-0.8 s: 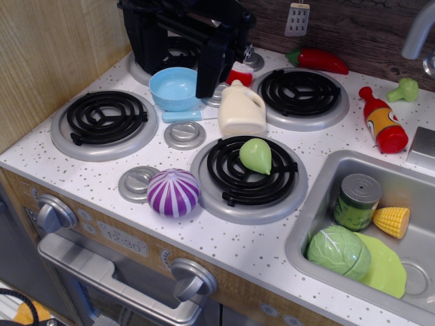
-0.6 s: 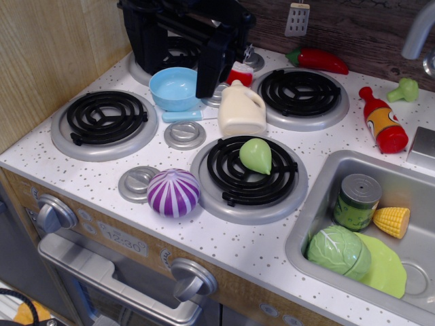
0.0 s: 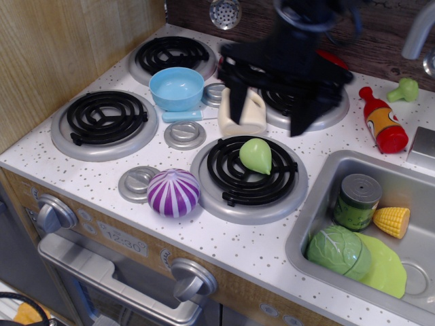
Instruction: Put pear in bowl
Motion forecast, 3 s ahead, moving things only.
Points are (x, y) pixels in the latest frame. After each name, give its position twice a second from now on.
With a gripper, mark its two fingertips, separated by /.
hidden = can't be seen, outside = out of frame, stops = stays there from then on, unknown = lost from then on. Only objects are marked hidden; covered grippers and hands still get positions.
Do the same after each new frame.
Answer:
green toy pear: (256, 156) (256, 156) (255, 155) (253, 155) (248, 158) (198, 86) (176, 67)
black robot gripper: (235, 122)/(295, 135) (246, 140)/(299, 146) (244, 154)/(293, 157) (229, 162)/(276, 167) (226, 163)/(269, 168) (179, 91)/(213, 101) (159, 69)/(187, 82)

